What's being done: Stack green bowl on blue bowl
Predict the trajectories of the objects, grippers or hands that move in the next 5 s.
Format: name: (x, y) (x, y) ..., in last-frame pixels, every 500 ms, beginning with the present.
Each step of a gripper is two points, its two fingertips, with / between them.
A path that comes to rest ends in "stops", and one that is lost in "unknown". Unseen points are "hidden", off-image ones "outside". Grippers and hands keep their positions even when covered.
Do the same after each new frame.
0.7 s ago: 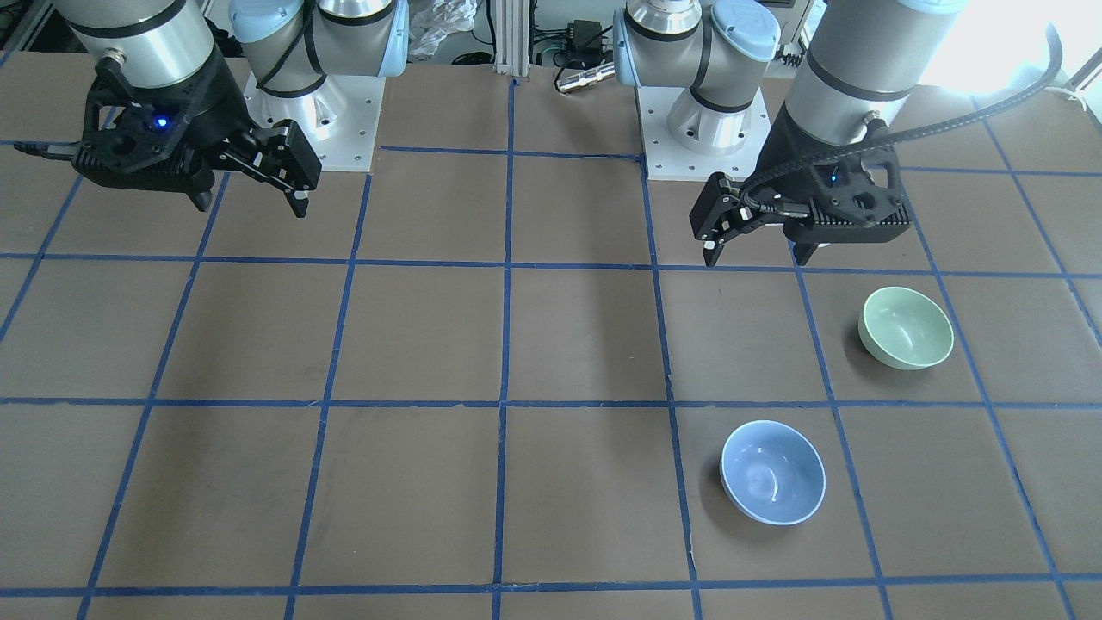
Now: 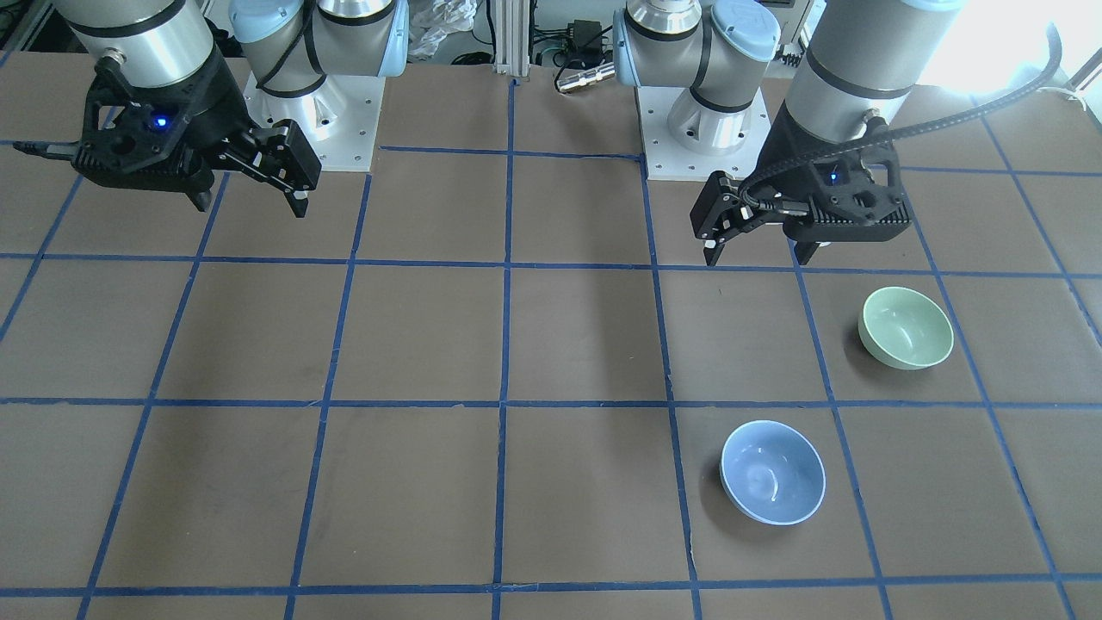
robot's left gripper: (792, 259)/(710, 259) (795, 259)/(712, 259) (828, 265)/(746, 268) (956, 294)/(882, 296) (999, 305)/(936, 302) (987, 316)/(934, 307) (963, 324)/(911, 315) (952, 326)/(902, 318) (937, 329)/(920, 327) (932, 332)/(928, 332) (944, 333)/(941, 332)

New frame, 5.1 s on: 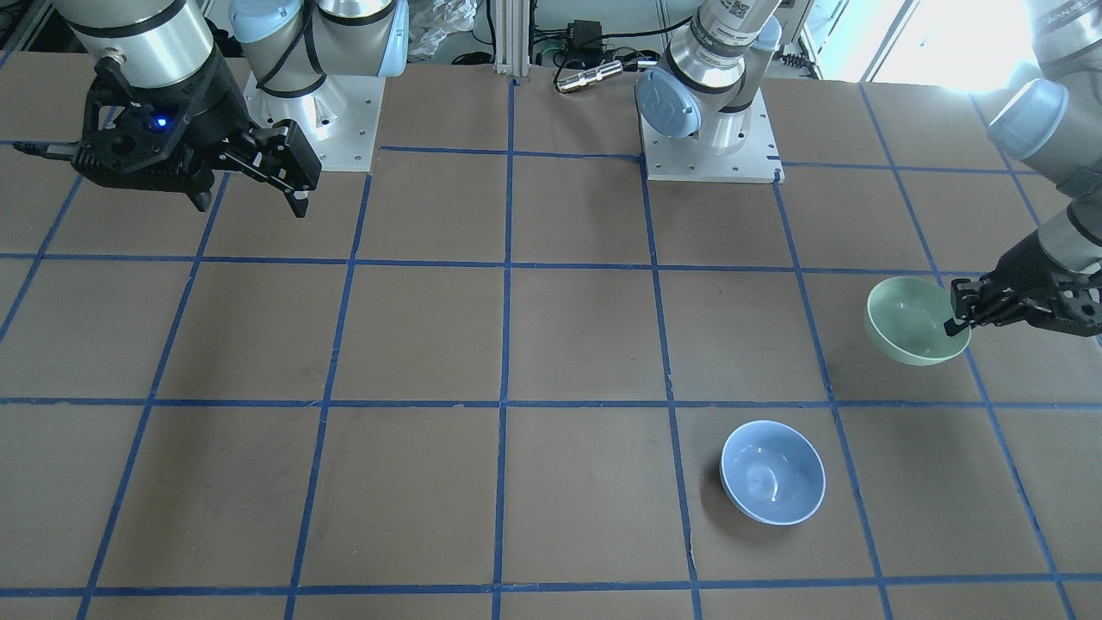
green bowl: (916, 320) (874, 343) (840, 373) (821, 411) (799, 441) (784, 462) stops
robot's left gripper: (948, 333)/(945, 332) (949, 348)/(945, 348) (875, 387)/(871, 387) (853, 445)/(849, 445) (831, 460)/(828, 460) (821, 462)/(818, 462) (836, 463)/(814, 463) (852, 442)/(785, 439) (805, 350)/(728, 350) (781, 258)/(699, 256) (783, 233)/(700, 230)

